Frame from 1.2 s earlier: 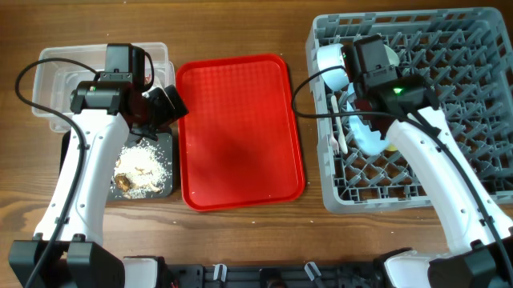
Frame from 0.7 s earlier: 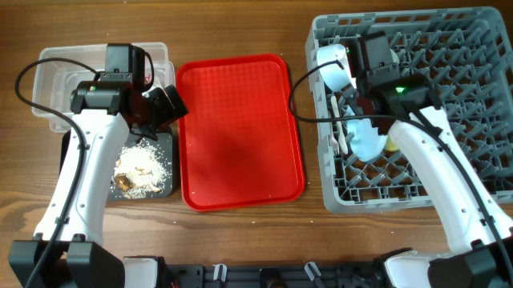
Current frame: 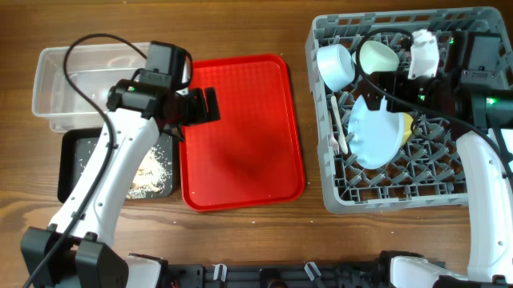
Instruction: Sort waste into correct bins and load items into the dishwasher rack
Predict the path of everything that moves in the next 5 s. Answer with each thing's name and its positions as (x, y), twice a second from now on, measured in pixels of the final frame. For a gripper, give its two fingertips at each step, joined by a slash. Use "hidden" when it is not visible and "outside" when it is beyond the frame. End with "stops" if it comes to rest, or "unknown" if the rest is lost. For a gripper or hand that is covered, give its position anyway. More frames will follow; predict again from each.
robot's left gripper: (176, 117)/(216, 109) (165, 141)/(206, 135) (164, 150)/(204, 145) (164, 150)/(204, 145) (164, 151)/(204, 145) (164, 151)/(204, 145) (164, 151)/(204, 145) (164, 151)/(204, 145) (151, 143)/(193, 137) (131, 146)/(174, 148) (136, 151)/(179, 154)
robot's right gripper: (359, 87)/(397, 85) (369, 135)/(413, 134) (362, 142)/(402, 143) (379, 134)/(429, 130) (363, 147)/(412, 136) (367, 157)/(411, 157) (361, 148)/(407, 143) stops

